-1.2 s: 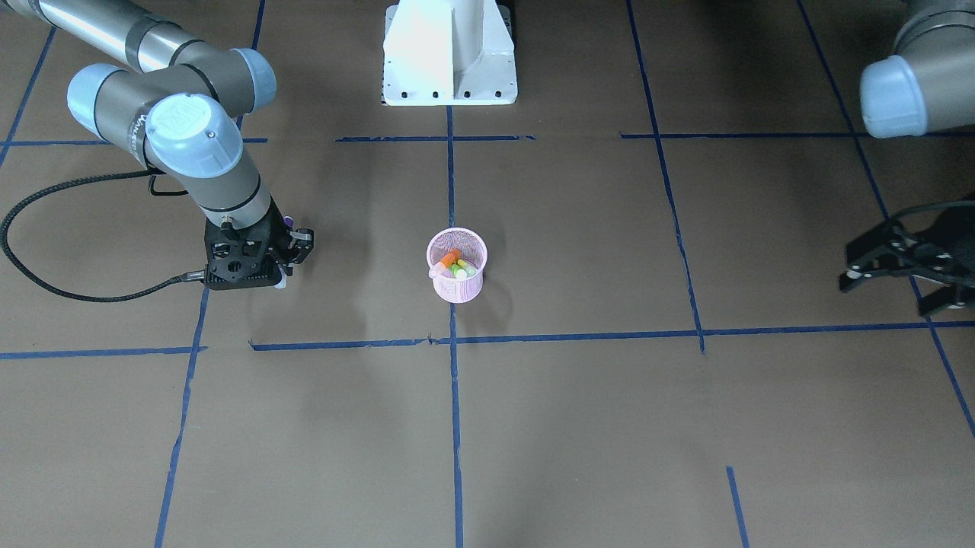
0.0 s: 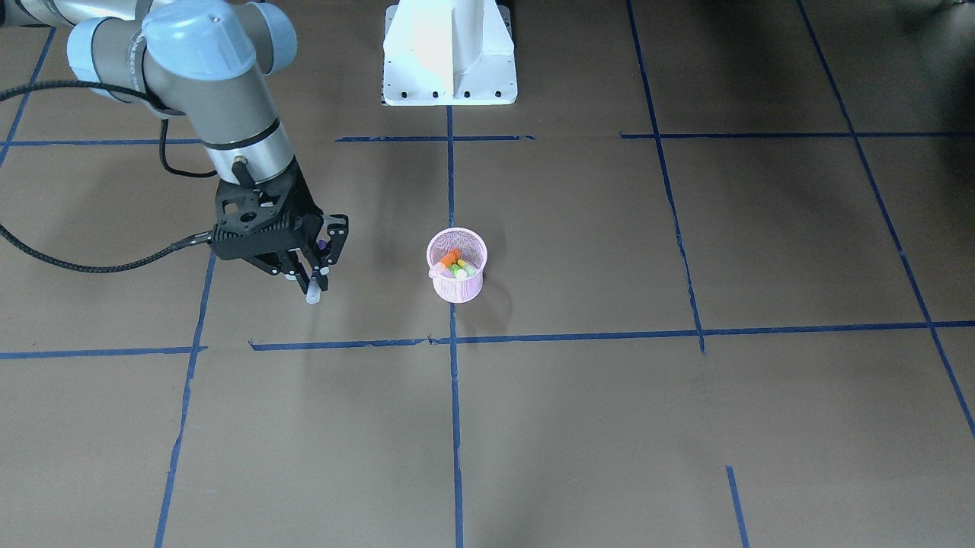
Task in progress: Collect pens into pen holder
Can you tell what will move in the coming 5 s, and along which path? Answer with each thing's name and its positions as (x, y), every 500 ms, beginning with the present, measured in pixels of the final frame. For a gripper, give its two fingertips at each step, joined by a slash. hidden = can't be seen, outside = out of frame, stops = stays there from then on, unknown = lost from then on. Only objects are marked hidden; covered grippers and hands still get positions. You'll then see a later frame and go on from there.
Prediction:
purple highlighter pen: (317, 269) (366, 262) (416, 254) (454, 252) (460, 261) (457, 262) stops
robot's right gripper: (321, 289)/(308, 292) (364, 279)/(350, 282) (415, 258)/(400, 262) (469, 271)/(456, 274) (472, 281)/(459, 284) (468, 280)/(455, 283) (464, 275)/(451, 278) (482, 264)/(436, 276) (455, 253)/(388, 270) (333, 275)/(262, 287) (136, 315)/(60, 331)

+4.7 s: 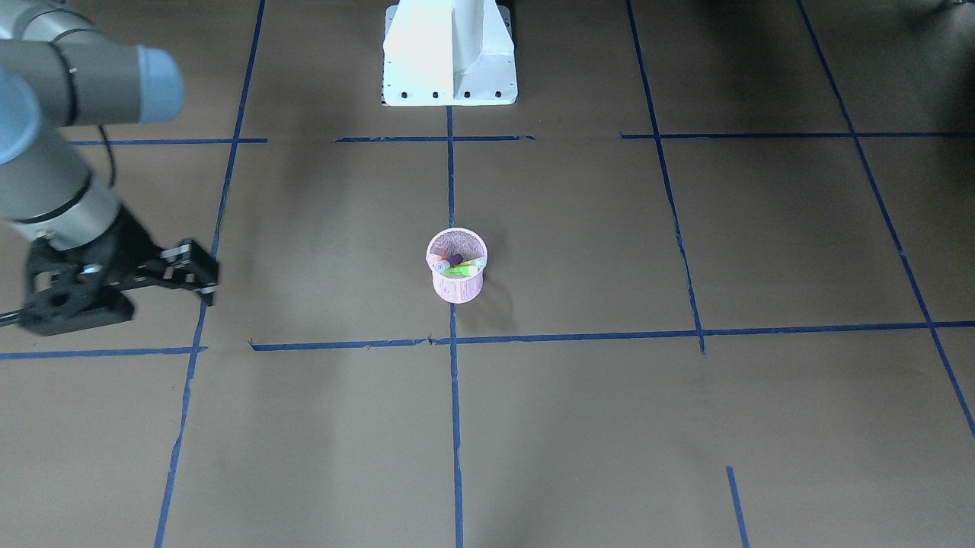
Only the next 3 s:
robot's right gripper: (240, 296)/(167, 309) (44, 318)/outside outside outside outside outside outside

